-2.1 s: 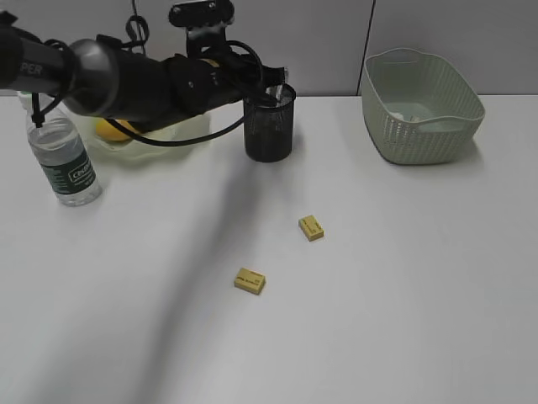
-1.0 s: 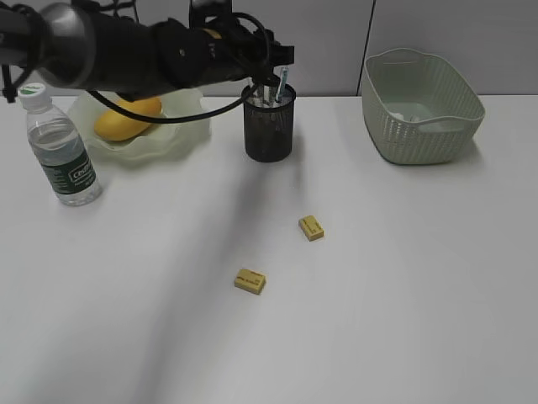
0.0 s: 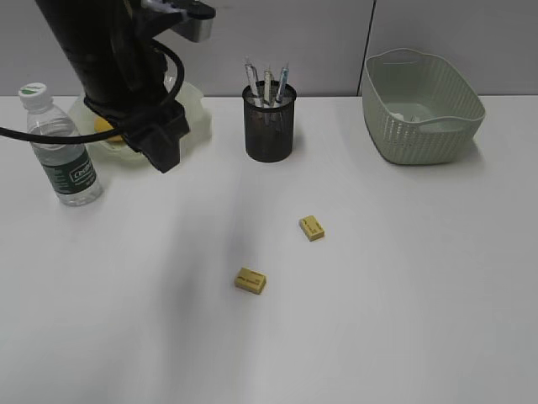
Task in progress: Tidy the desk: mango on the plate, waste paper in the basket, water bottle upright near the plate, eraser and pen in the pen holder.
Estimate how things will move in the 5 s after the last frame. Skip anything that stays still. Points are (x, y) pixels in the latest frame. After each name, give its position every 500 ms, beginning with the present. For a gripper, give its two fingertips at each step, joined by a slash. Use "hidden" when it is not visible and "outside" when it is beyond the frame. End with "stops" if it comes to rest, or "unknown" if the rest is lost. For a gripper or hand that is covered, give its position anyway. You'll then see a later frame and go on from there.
robot's left gripper: (146, 144)/(168, 162) (74, 205)/(100, 226) outside/(7, 284) outside stops
robot's right gripper: outside outside outside outside outside outside (496, 228)/outside (369, 170)/(409, 155) (330, 207)/(363, 194) (297, 231)/(328, 217) (298, 235)/(320, 225)

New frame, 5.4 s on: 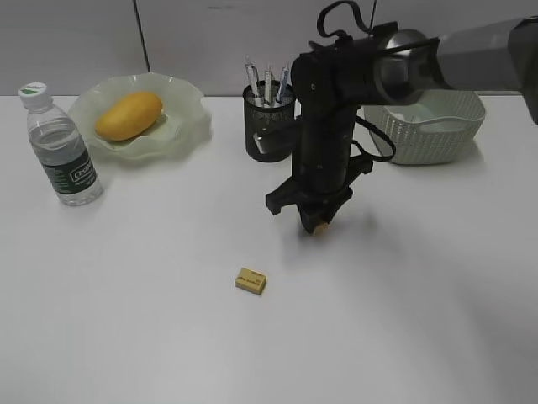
small yellow eraser: (316, 225) (289, 126) (266, 43) hidden hidden hidden hidden hidden hidden hidden hidden
robot's left gripper: outside outside outside outside outside outside outside outside outside outside outside/(18, 180)
robot's right gripper: (307, 223)/(320, 217) (271, 85)/(285, 80) (257, 49)/(272, 44) (251, 84)/(278, 75) (260, 82)/(296, 70) (295, 75)/(333, 59) (354, 60)/(400, 42) (492, 124)/outside outside outside outside

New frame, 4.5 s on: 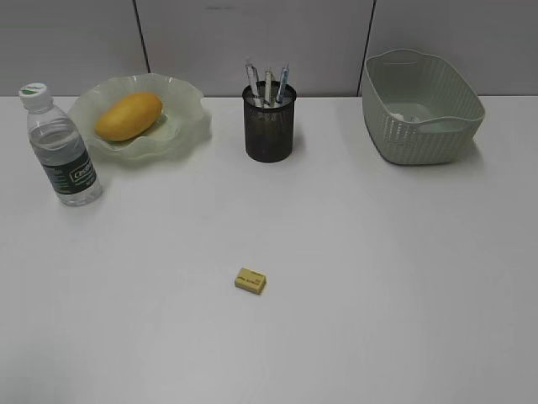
small yellow eraser: (250, 281) (250, 281) (250, 281) (250, 281) (250, 281) (250, 281) (244, 281) (235, 280) (262, 161) (254, 72) hidden
robot's left gripper: outside outside/(23, 176) (123, 175)/(155, 189) (201, 224)/(239, 239) (227, 262)/(264, 274) (228, 264)/(263, 277) (229, 271)/(260, 284) (226, 275)/(248, 285) (253, 153)/(275, 163) (249, 52)/(270, 53) (267, 76)/(286, 76)

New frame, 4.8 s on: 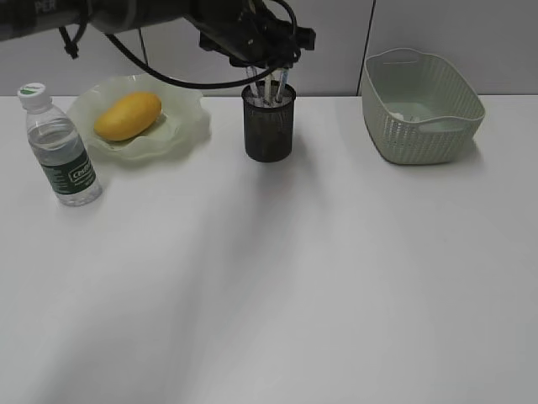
robot's left gripper: (269, 62)/(289, 62) (260, 73)/(282, 74) (255, 66)/(285, 66) (196, 54)/(233, 58) outside (68, 116)/(107, 131) outside outside stops

